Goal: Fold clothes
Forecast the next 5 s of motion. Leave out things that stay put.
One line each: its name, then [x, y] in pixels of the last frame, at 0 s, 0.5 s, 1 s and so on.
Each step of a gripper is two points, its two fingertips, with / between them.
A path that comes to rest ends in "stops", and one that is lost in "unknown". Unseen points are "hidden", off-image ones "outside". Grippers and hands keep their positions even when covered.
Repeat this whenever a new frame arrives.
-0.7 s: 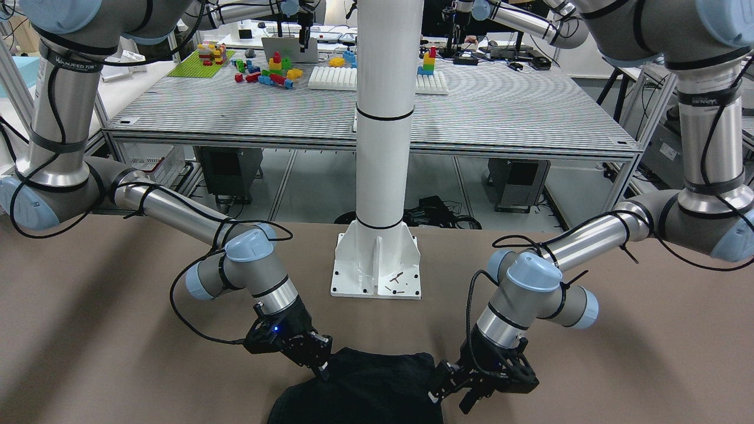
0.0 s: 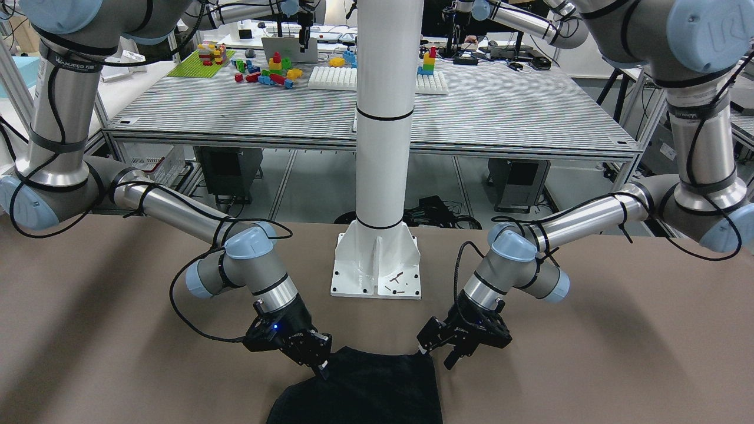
black garment: [362, 390] [362, 390] [362, 390] [361, 389] [359, 389] [342, 361] [335, 374] [329, 389] [323, 403] [322, 409] [321, 415]
left gripper: [323, 377]/[326, 375] [323, 377]/[326, 375] [323, 377]/[326, 374] [323, 375]/[327, 373] [324, 374]/[327, 371] [315, 310]/[319, 308] [304, 341]/[308, 338] [294, 375]/[298, 373] [284, 408]/[289, 405] outside outside
right gripper: [422, 353]/[448, 367] [421, 355]/[446, 369] [419, 357]/[444, 369] [417, 355]/[432, 363] [415, 353]/[419, 356] [399, 310]/[402, 312] [397, 343]/[401, 346] [397, 381]/[401, 383] [396, 416]/[401, 418] outside outside

